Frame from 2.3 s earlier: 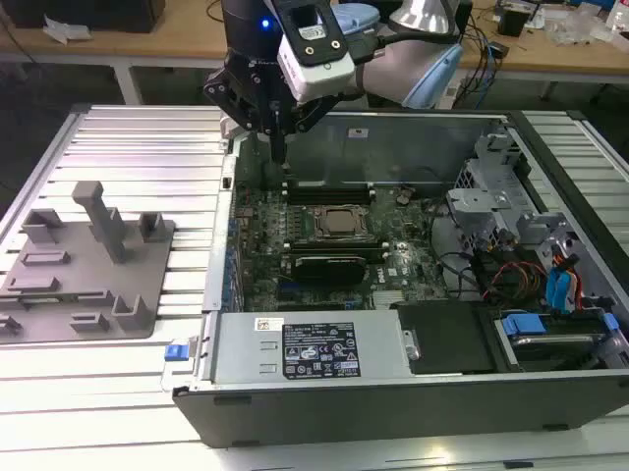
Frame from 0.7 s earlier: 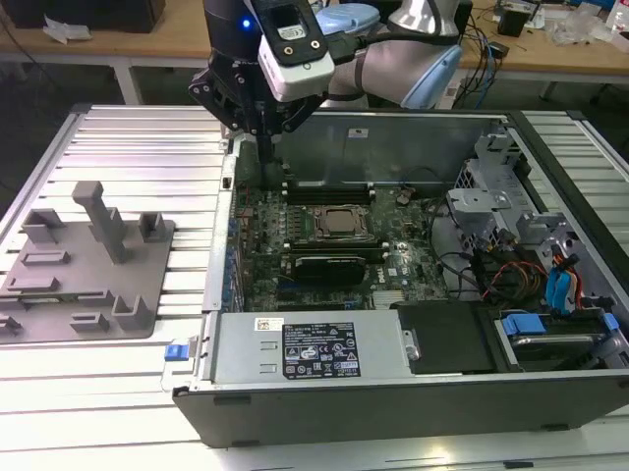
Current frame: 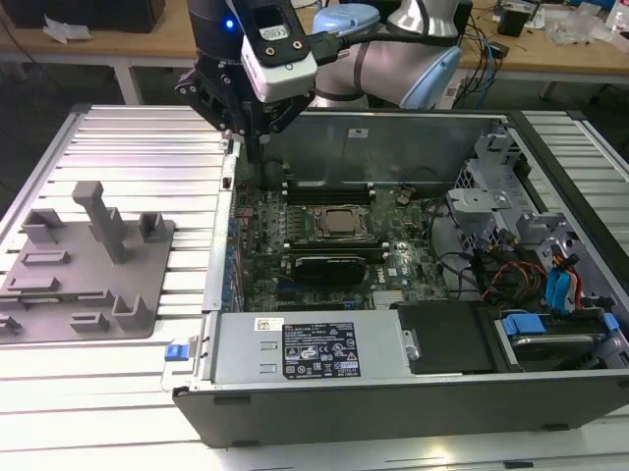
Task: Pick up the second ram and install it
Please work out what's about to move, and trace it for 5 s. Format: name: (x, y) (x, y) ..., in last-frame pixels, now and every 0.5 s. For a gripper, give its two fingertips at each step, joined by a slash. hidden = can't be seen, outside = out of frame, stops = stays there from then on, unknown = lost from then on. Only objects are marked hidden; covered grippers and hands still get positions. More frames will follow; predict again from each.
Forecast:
gripper: (253, 175)/(253, 175) (241, 175)/(241, 175) (236, 175)/(236, 175) (227, 175)/(227, 175) (219, 175)/(219, 175) (212, 175)/(212, 175) (204, 175)/(204, 175) (195, 176)/(195, 176) (185, 176)/(185, 176) (172, 176)/(172, 176) (156, 177)/(156, 177)

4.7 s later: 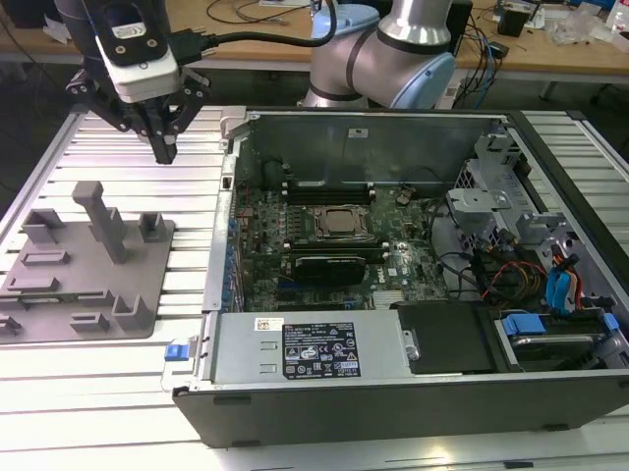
gripper: (164, 176)/(164, 176) (151, 177)/(151, 177) (140, 177)/(140, 177) (129, 178)/(129, 178) (119, 178)/(119, 178) (105, 179)/(105, 179) (92, 180)/(92, 180) (78, 181)/(78, 181) (65, 182)/(65, 182) (56, 183)/(56, 183) (42, 186)/(42, 186)

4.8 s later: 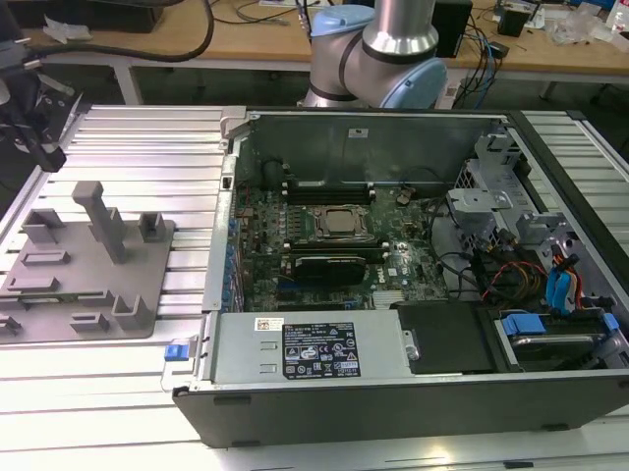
gripper: (48, 184)/(48, 184) (34, 191)/(34, 191) (20, 208)/(20, 208) (19, 225)/(19, 225) (19, 236)/(19, 236) (17, 244)/(17, 244) stops

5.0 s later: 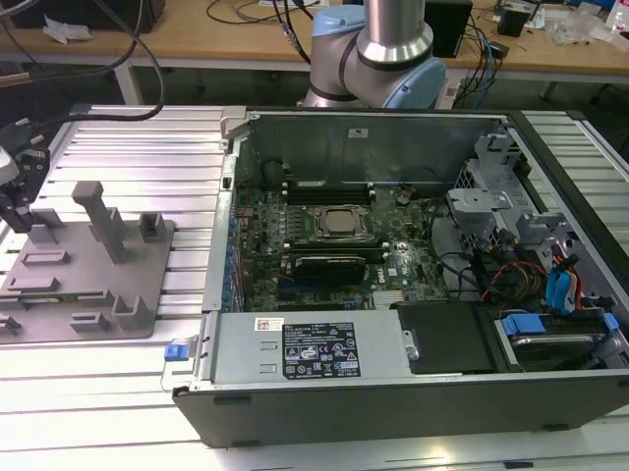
gripper: (14, 245)/(14, 245) (13, 246)/(13, 246) (12, 247)/(12, 247) (10, 249)/(10, 249) (10, 250)/(10, 250) (9, 251)/(9, 251) (9, 252)/(9, 252) (9, 253)/(9, 253) (9, 254)/(9, 254) (12, 259)/(12, 259) (13, 264)/(13, 264)

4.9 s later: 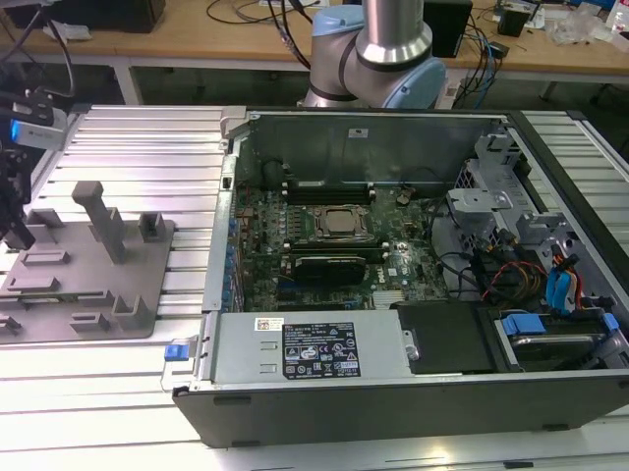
gripper: (13, 263)/(13, 263) (14, 266)/(14, 266) (15, 268)/(15, 268) (17, 271)/(17, 271) (19, 279)/(19, 279) (20, 287)/(20, 287) (22, 295)/(22, 295) (24, 301)/(24, 301) (28, 306)/(28, 306) (32, 310)/(32, 310) (32, 310)/(32, 310)

